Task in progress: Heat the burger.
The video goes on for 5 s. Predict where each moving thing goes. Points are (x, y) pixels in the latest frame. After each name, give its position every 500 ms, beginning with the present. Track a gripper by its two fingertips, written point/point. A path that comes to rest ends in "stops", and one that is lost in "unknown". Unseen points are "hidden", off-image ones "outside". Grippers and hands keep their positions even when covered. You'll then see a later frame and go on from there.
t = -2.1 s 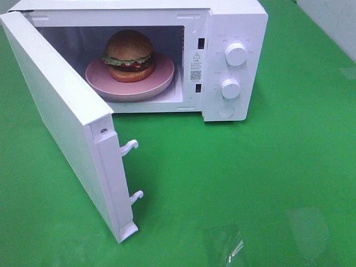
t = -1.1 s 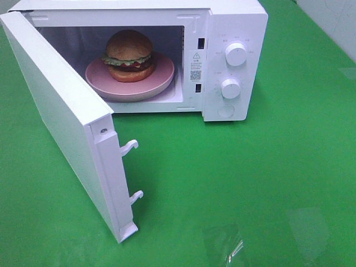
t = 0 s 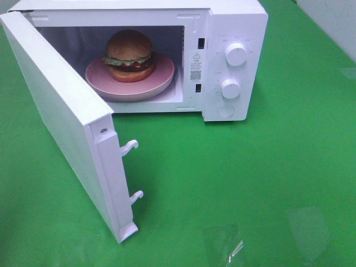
white microwave door: (68, 117) (68, 117) (68, 117) (68, 117) (77, 113) (100, 93) (112, 79) (114, 75) (115, 71) stops
left gripper: outside outside outside (26, 82)/(27, 86) (39, 85)/(41, 89) (66, 80)/(67, 84) (95, 69)/(96, 73) (122, 61)/(123, 64) (149, 56)/(150, 59) (166, 56)/(167, 59) (157, 71)/(159, 74)

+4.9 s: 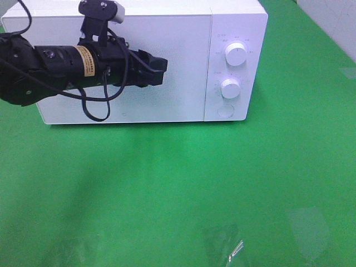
left gripper: (165, 62)/(166, 65) (128, 106)/(130, 110) (73, 121)/(75, 125) outside outside outside outside outside outside outside outside

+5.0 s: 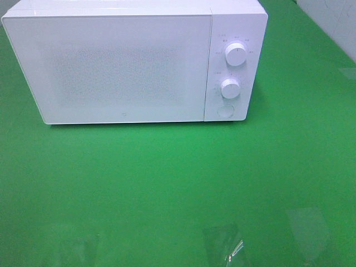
right gripper: outside outside outside outside (343, 32)/(355, 31) (340, 53)/(355, 52) (352, 62)/(355, 60) (296, 76)/(346, 72) (256, 84)/(304, 82) (229, 88)/(274, 87) (219, 87)/(264, 86)

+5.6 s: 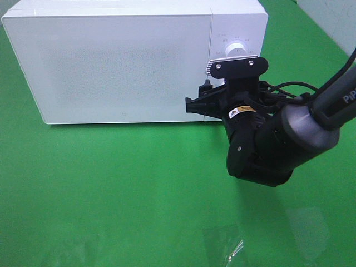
right gripper: (207, 85)/(251, 84) (209, 88)/(249, 88) (221, 88)/(240, 89) (222, 85)/(239, 93) (226, 82)/(235, 95) (230, 80)/(231, 97) (224, 84)/(232, 90) (217, 90)/(235, 80) (218, 83)/(246, 80) (236, 84)/(267, 88) outside

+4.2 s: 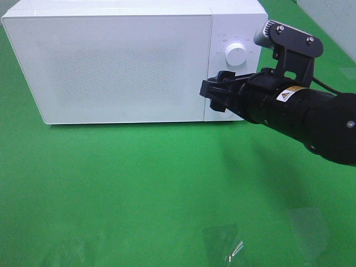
right gripper: (222, 76)/(254, 83) (245, 90)/(276, 91) outside outside outside outside outside outside outside outside outside

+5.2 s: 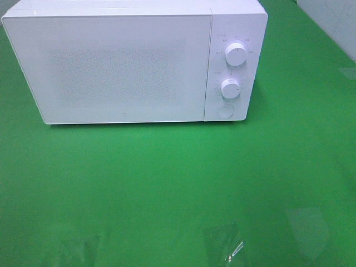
right gripper: outside (348, 55)/(351, 52) (290, 78)/(294, 76) (248, 112)/(252, 111) (249, 117)/(251, 119) (256, 110)/(257, 114) (250, 127)/(251, 131) (235, 120)/(236, 124) (233, 110)/(233, 114) (230, 109)/(231, 113) (227, 109)/(228, 113)

